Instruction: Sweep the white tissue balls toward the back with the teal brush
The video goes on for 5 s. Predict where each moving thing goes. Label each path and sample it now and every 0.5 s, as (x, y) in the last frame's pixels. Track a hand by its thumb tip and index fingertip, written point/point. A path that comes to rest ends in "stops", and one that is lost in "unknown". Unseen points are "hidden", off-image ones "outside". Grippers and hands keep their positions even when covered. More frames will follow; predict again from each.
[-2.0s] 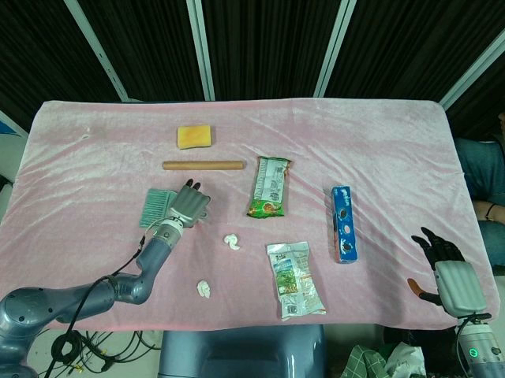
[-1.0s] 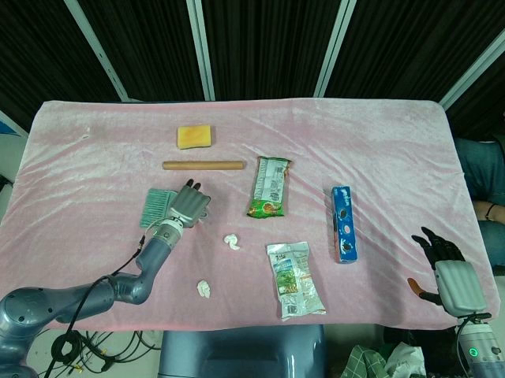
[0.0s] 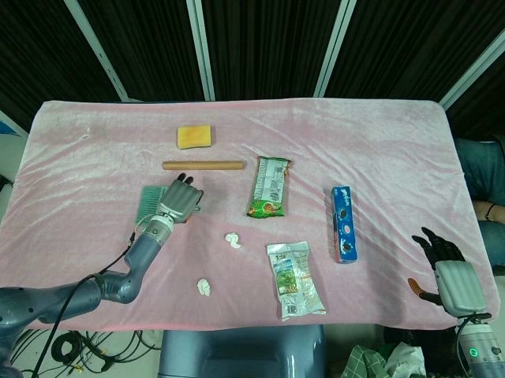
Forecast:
teal brush: (164, 206) (164, 206) (164, 208) (176, 214) (202, 235) (209, 260) (230, 291) (225, 311) (212, 298) (224, 281) (221, 265)
left robot hand: (190, 214)/(196, 204) (190, 214)/(194, 204) (182, 218)/(186, 208) (184, 224)/(187, 214) (186, 239)/(189, 229) (193, 263)/(197, 253) (218, 295)/(224, 285) (216, 312)/(225, 303) (204, 294)/(213, 284) (211, 267)/(218, 258) (200, 247)/(206, 239)

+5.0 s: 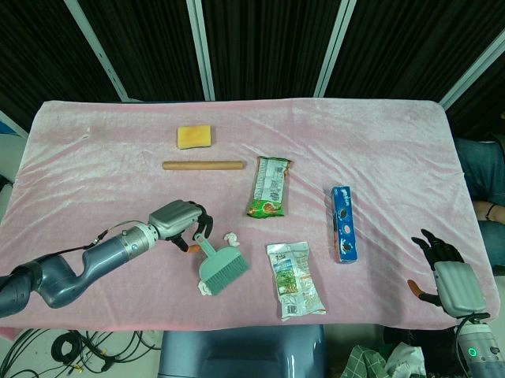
teal brush: (221, 265) (207, 232) (207, 221) (214, 251) (215, 281) (213, 292) (212, 287) (215, 270) (213, 269) (203, 269) (195, 255)
white tissue ball: (231, 239) (224, 219) (217, 195) stops
white tissue ball: (204, 288) (204, 273) (205, 272) (205, 272) (205, 272) (205, 272) hidden hidden hidden hidden hidden
left robot hand: (200, 247)/(206, 239) (190, 223)/(194, 213) (198, 221)/(201, 210) (209, 253)/(215, 242) (210, 280)/(218, 270) (207, 291)/(214, 283) (199, 276)/(204, 267) (194, 252)/(199, 243) (189, 250)/(193, 241) (178, 249)/(183, 240) (169, 236)/(174, 227)

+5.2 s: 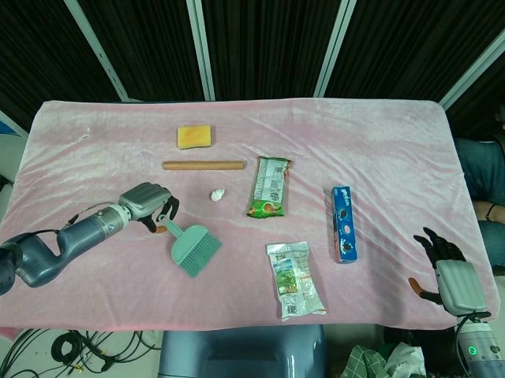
teal brush: (193, 247) (173, 198) (186, 180) (180, 191) (137, 197) (104, 201) (106, 208) (117, 207) (128, 204) (134, 200) (145, 206)
white tissue ball: hidden (191, 236) (188, 227) stops
left robot hand: (166, 228)/(171, 220) (155, 192)/(157, 182) (168, 182)/(169, 171) (161, 194)/(163, 184) (123, 201)/(124, 190) (92, 201)/(92, 192) (100, 204)/(102, 194) (122, 203)/(124, 193) (141, 202)/(143, 192) (150, 204)/(154, 190) (151, 210)/(161, 177)

